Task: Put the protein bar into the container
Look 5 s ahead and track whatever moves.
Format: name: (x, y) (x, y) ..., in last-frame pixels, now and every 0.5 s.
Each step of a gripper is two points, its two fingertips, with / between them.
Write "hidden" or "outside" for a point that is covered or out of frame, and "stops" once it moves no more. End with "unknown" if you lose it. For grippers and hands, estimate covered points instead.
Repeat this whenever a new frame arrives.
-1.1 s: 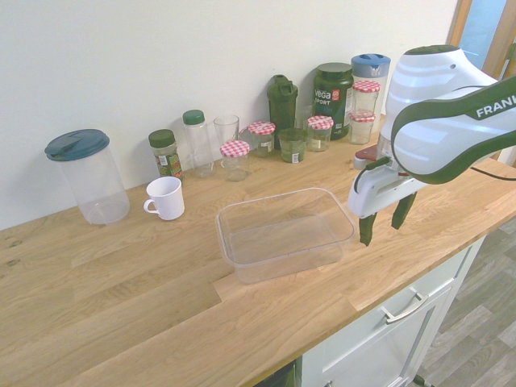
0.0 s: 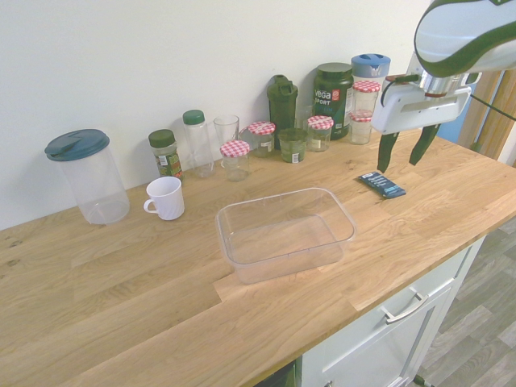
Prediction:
dark blue protein bar: (382, 185) (382, 185) (382, 185) (382, 185) (382, 185) (382, 185) (382, 185) (379, 184) (367, 181) (351, 177) (328, 195)
robot gripper: (381, 172)/(413, 164) (384, 161)/(413, 157) (374, 173)/(401, 167) (367, 180)/(391, 174) (364, 185)/(386, 179) (366, 185)/(384, 179) (367, 184)/(381, 178) (365, 183)/(378, 177) (352, 180)/(365, 173) (333, 176)/(348, 167) (309, 194)/(324, 184)

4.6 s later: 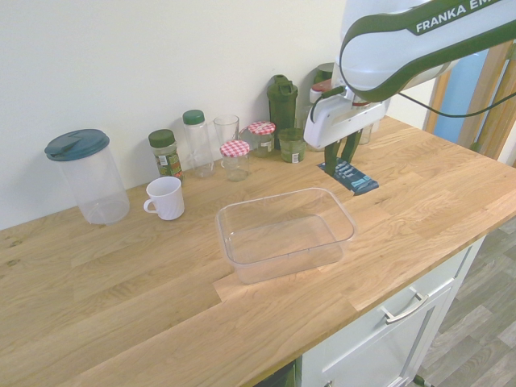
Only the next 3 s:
dark blue protein bar: (347, 176) (323, 200) (301, 217) (282, 226) (268, 230) (268, 236) (267, 241)
robot gripper: (330, 175)/(344, 166) (304, 199)/(319, 189) (282, 215)/(297, 205) (264, 224)/(279, 214) (250, 227)/(266, 217) stops

